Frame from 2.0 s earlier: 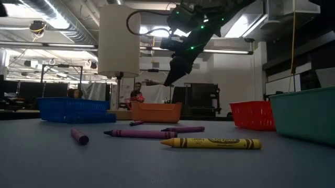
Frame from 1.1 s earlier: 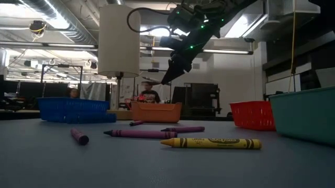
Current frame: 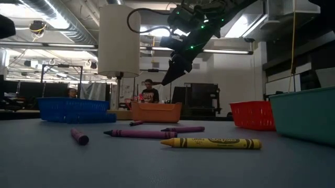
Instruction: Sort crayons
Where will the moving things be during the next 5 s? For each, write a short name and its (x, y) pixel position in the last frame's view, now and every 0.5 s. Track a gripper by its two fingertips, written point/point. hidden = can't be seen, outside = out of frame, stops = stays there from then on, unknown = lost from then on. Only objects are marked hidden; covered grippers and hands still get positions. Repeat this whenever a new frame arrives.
yellow crayon: hidden hidden hidden hidden (35, 122) (64, 99) (103, 70) (99, 79) (93, 85) (86, 93) hidden
robot's left gripper: outside outside outside outside outside (85, 90)/(85, 90) (102, 73)/(102, 73) (98, 81)/(98, 81) (95, 84)/(96, 84) (79, 98)/(80, 98) (77, 98)/(78, 99)
robot's right gripper: (164, 85)/(164, 83) (164, 85)/(164, 83) (165, 86)/(165, 84) (189, 75)/(187, 75) (215, 51)/(210, 53) (226, 63)/(219, 64) (220, 82)/(212, 82) (205, 74)/(197, 74) (201, 94)/(194, 94) (197, 111)/(190, 110) (194, 111)/(187, 109)

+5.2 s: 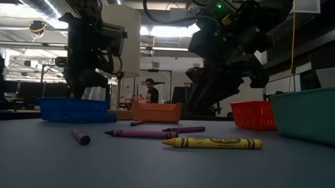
purple crayon: (184, 130) (184, 130) (182, 129) (183, 118) (205, 77) (246, 85) (271, 90) hidden hidden hidden hidden
robot's left gripper: (77, 98)/(79, 99) (89, 100)/(90, 101) (89, 100)/(91, 101) (89, 100)/(91, 101) (90, 100)/(91, 101) (90, 100)/(92, 101) (90, 100)/(92, 101) (90, 100)/(92, 101) (110, 89)/(112, 89) (132, 87)/(134, 86) (140, 99)/(142, 98)
robot's right gripper: (194, 111)/(187, 109) (198, 125)/(191, 124) (196, 136)/(192, 134) (197, 129)/(195, 128) (216, 75)/(214, 76) (266, 82)/(265, 82) (281, 86)/(279, 86) (285, 86)/(276, 85) (286, 86)/(275, 85) (282, 85)/(271, 84) (282, 85)/(271, 84)

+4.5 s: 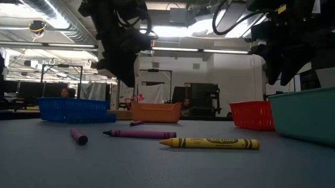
purple crayon: (137, 123) (137, 123) (137, 123) (137, 123) (137, 123) (137, 123) (138, 123) (138, 123) (172, 100) (206, 77) (239, 64)
robot's left gripper: (132, 87)/(134, 86) (140, 99)/(142, 98) (142, 106)/(145, 106) (141, 120)/(143, 120) (140, 118)/(143, 118) (138, 119)/(141, 119) (132, 131)/(135, 131) (135, 130)/(135, 130) (161, 116)/(162, 115) (205, 79)/(205, 79) (238, 61)/(239, 60)
robot's right gripper: (282, 85)/(271, 84) (282, 85)/(271, 84) (279, 85)/(268, 84) (277, 84)/(267, 83) (277, 84)/(267, 83) (277, 84)/(267, 83) (277, 84)/(267, 83) (276, 84)/(266, 83) (273, 83)/(263, 82) (277, 81)/(267, 81) (272, 55)/(264, 55)

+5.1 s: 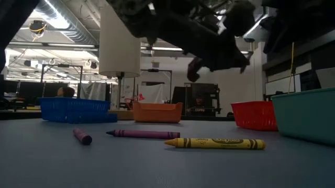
purple crayon: (245, 63) (259, 80) hidden hidden hidden hidden hidden hidden hidden hidden hidden
robot's left gripper: (245, 63)/(246, 62) (260, 78)/(261, 77) (259, 78)/(261, 77) (255, 80)/(264, 76) (248, 52)/(256, 49) (196, 25)/(200, 18) outside outside outside outside outside
robot's right gripper: (273, 53)/(265, 53) (275, 51)/(267, 51) (275, 51)/(267, 51) (275, 51)/(267, 51) (275, 51)/(267, 51) (275, 50)/(267, 51) (276, 50)/(268, 51) (276, 50)/(268, 51) (276, 50)/(268, 51) (271, 46)/(263, 48) (271, 46)/(264, 48)

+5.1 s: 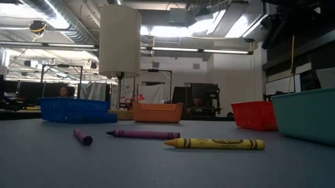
white crayon: hidden hidden hidden (36, 124) (97, 110) (174, 93) (172, 93) (167, 94) hidden hidden hidden
robot's left gripper: outside outside outside outside (95, 123)/(95, 123) (176, 95)/(177, 95) (173, 93)/(173, 93) (167, 95)/(168, 95) (166, 95)/(168, 96) (168, 69)/(170, 70) (157, 35)/(158, 33)
robot's right gripper: (271, 46)/(264, 48) (271, 46)/(264, 48) (271, 46)/(264, 48) (269, 45)/(262, 47) (269, 45)/(262, 47) (269, 45)/(262, 47) (269, 45)/(262, 47) (255, 27)/(246, 34) (231, 33)/(222, 46) (211, 8)/(201, 25) outside/(222, 5)

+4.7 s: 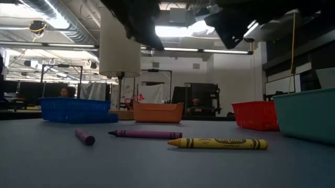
yellow crayon: (216, 144) (216, 144) (216, 144) (216, 144) (216, 144) (216, 144) (217, 144) (219, 145) (219, 146) (217, 129) (216, 81)
robot's left gripper: (162, 51)/(164, 51) (156, 29)/(156, 26) (152, 18)/(151, 14) (149, 15)/(148, 11) (149, 16)/(148, 13) (147, 18)/(146, 15) stops
robot's right gripper: (217, 3)/(206, 21) outside outside/(221, 12) (255, 31)/(235, 49) (264, 70)/(242, 76) (249, 126)/(229, 121) (248, 150)/(229, 141) (249, 155)/(233, 147) (243, 152)/(241, 151) (233, 136)/(229, 134) (238, 73)/(234, 72)

